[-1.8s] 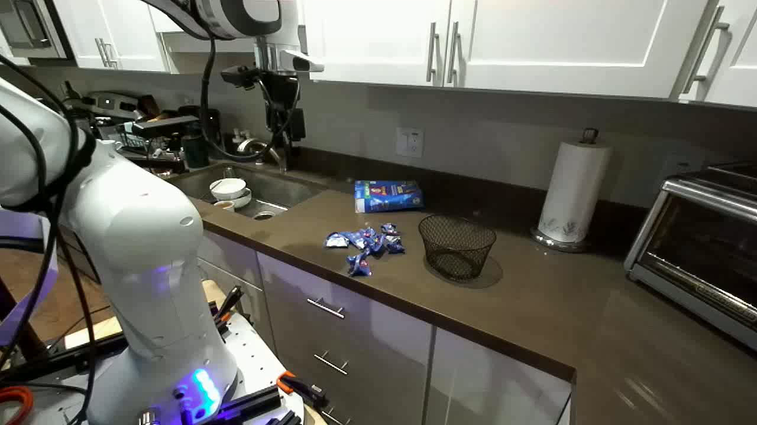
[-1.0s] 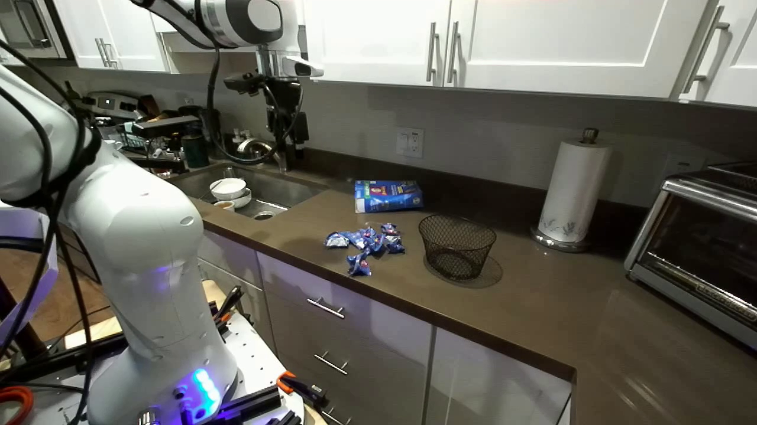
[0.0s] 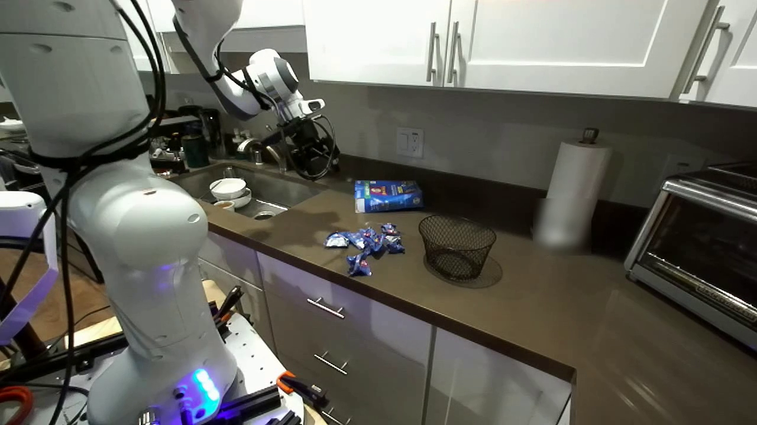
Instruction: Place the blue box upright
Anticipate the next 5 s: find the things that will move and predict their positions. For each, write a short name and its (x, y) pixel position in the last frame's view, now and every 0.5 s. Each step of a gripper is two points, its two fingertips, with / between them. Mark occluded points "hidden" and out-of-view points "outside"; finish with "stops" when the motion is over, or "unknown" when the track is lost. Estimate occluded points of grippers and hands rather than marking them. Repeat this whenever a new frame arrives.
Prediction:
gripper: (338, 172)/(317, 180) (339, 175)/(319, 184) (341, 173)/(321, 183) (334, 181)/(316, 192) (348, 186)/(330, 196) (351, 184)/(334, 195) (355, 190)/(342, 200) (358, 193)/(353, 199) (366, 191)/(359, 198) (367, 195)/(364, 199) (358, 195)/(358, 195)

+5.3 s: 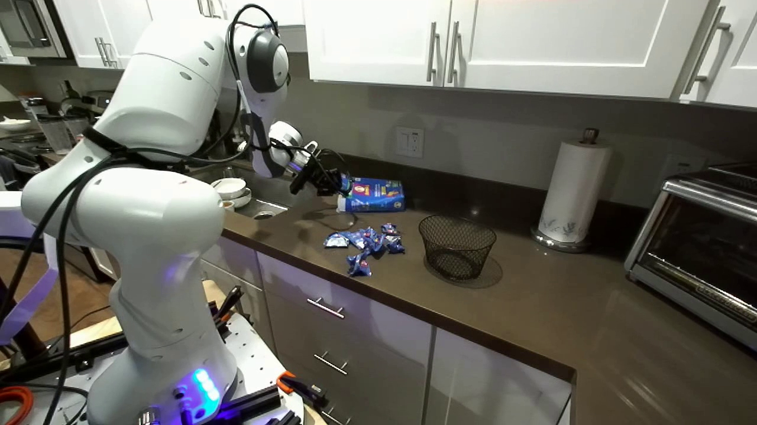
blue snack box: (371, 195) (362, 191) (352, 188) (338, 185) (324, 182) (312, 182) (302, 182) (302, 180) (306, 178) (311, 179) (315, 181)
gripper: (349, 194)/(348, 194) (340, 186)/(340, 186) (331, 179)/(331, 179) (316, 176)/(316, 176) (301, 168)/(300, 168) (291, 168)/(291, 168) (279, 169)/(278, 169) (279, 164)/(279, 164) (288, 163)/(288, 163) (293, 163)/(292, 163) (295, 165)/(295, 165)

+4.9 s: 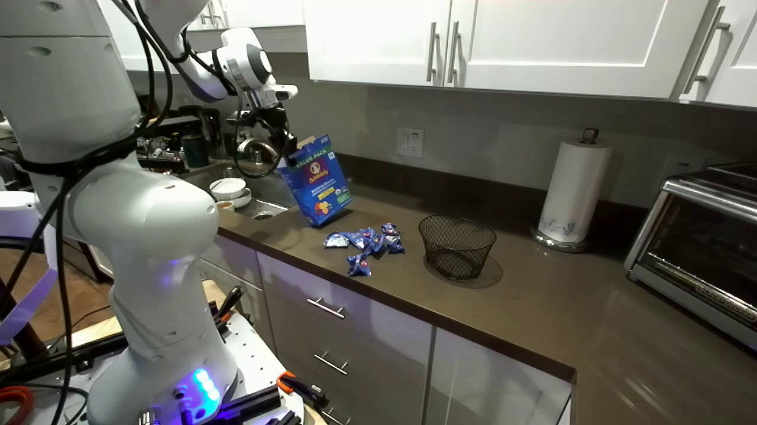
gripper: (294, 165)/(294, 165) (297, 165)/(297, 165) (303, 171)/(297, 169) (305, 168)/(293, 164) (305, 163)/(292, 159) (309, 164)/(296, 161) (311, 166)/(298, 163) (312, 166)/(300, 164) (317, 167)/(305, 165) (317, 166)/(305, 164) (312, 160)/(299, 158)

